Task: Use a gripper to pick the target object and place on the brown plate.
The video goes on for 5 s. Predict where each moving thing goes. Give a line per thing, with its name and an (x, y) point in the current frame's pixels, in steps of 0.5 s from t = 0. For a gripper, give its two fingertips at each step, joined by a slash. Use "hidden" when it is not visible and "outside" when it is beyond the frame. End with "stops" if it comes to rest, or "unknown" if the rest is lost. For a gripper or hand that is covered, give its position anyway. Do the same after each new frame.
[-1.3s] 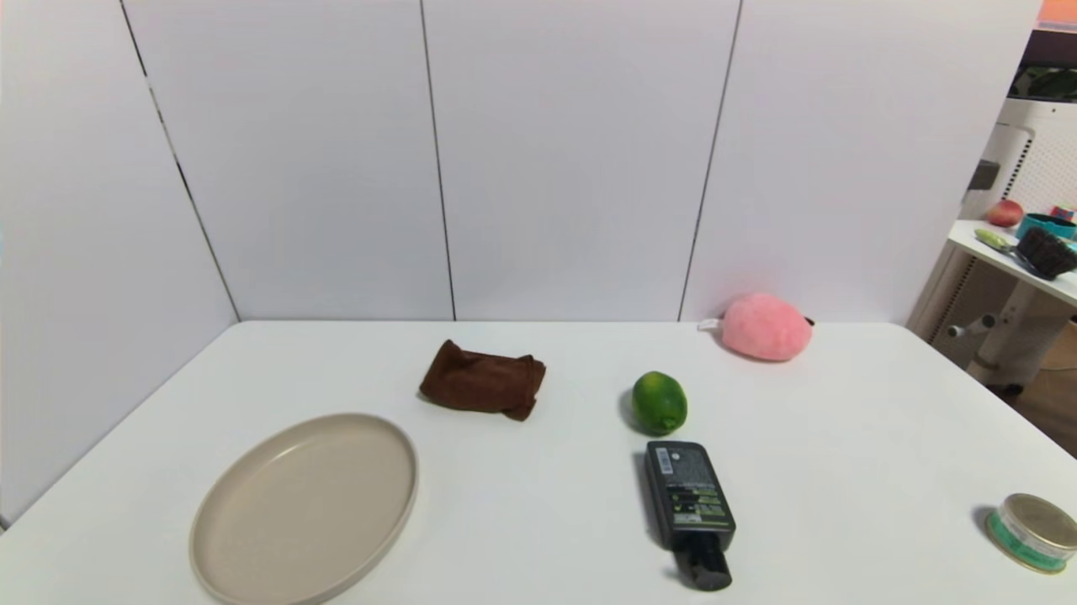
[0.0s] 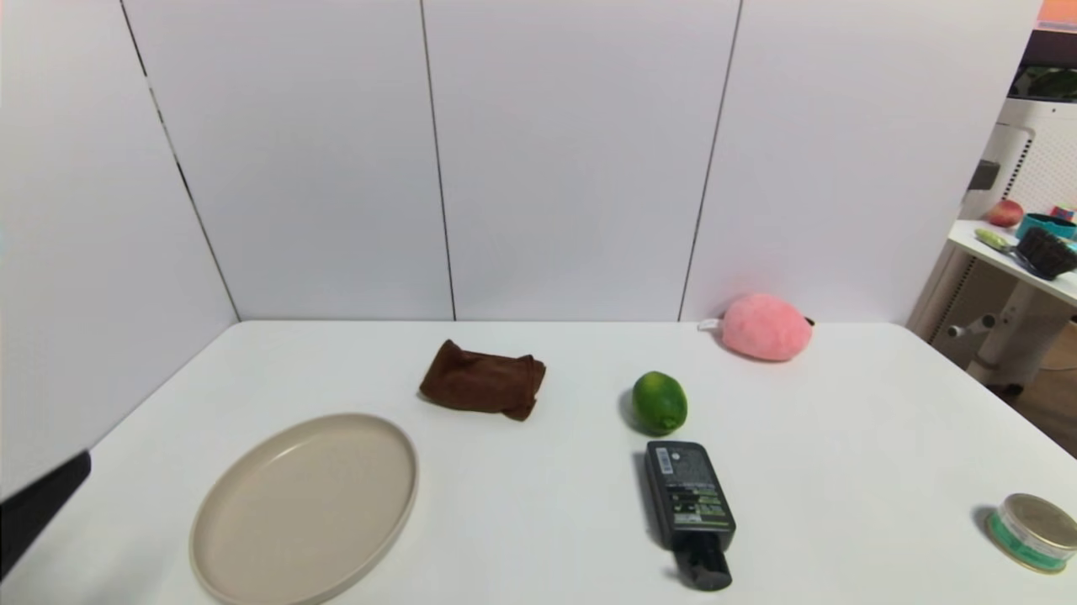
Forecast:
brown cloth: (483, 382) (483, 382) (483, 382) (483, 382) (483, 382) (483, 382) (483, 383) (424, 382) (357, 381) (303, 390) (301, 441)
robot's left gripper: outside/(45, 451) (195, 142)/(275, 212) (428, 217)/(448, 284) (463, 271)/(473, 331) (468, 316)/(476, 372) (479, 339)/(485, 392) (485, 364)/(488, 390) (486, 352)/(488, 360) (425, 303)/(429, 312) (289, 372)/(294, 382) (282, 406)/(295, 432)

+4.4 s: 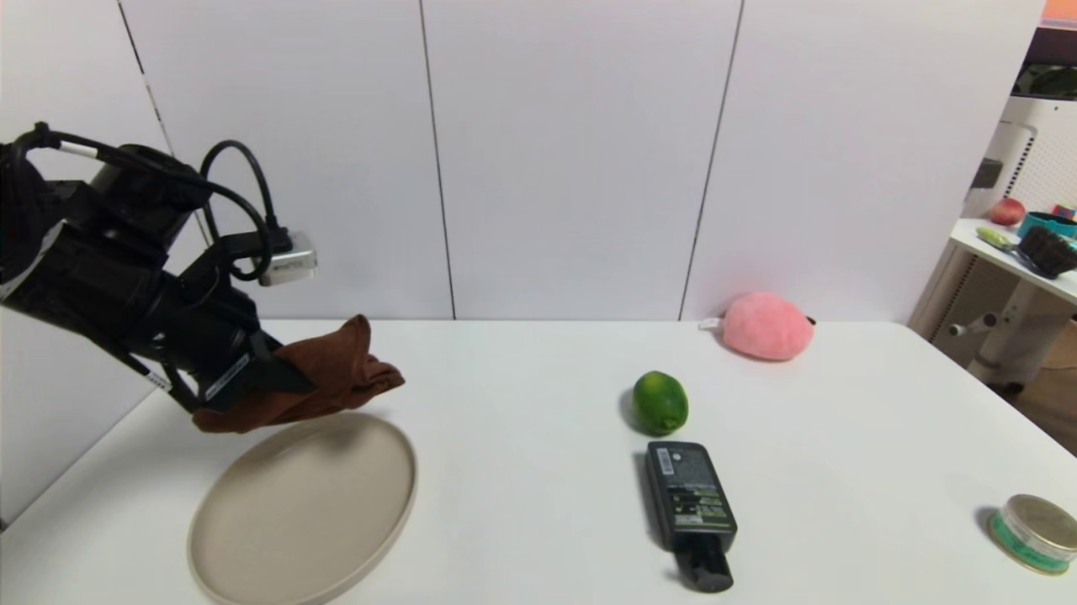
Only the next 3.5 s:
brown cloth: (303, 380) (302, 431) (301, 482) (300, 529) stops
robot's left gripper: (304, 358)/(309, 368) (286, 393)/(295, 411) (248, 455)/(269, 512) (185, 555)/outside (66, 555)/outside outside outside outside

